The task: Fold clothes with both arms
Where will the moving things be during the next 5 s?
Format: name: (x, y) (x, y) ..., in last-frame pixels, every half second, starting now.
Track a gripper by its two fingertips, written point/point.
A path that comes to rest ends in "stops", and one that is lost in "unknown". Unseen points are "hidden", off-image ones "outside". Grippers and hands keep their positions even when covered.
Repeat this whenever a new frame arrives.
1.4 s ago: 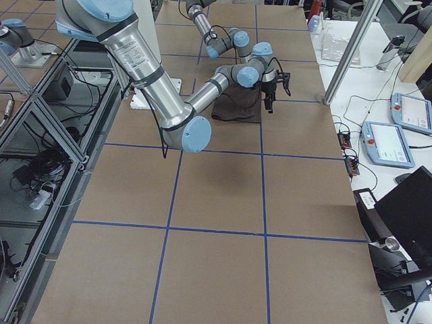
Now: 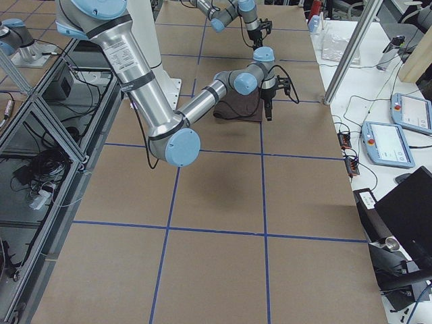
robot's left gripper: (262, 52)/(260, 61) (253, 25)/(248, 33) (250, 3)/(243, 10) outside/(240, 3) outside stops
robot's right gripper: (269, 107)/(269, 119) (265, 141)/(271, 156) (239, 192)/(244, 213) (223, 207)/(225, 230) stops

